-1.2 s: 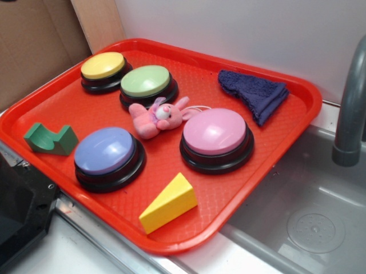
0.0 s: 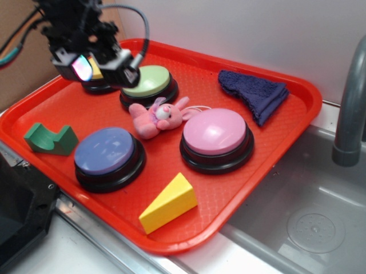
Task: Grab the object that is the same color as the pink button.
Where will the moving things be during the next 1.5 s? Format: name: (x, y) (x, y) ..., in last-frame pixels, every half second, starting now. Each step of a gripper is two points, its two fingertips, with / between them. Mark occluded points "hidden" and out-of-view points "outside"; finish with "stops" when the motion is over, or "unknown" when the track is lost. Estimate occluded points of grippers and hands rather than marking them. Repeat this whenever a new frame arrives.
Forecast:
robot's right gripper: (90, 81)/(127, 83) (122, 118)/(159, 123) (137, 127)/(167, 133) (143, 123)/(162, 127)

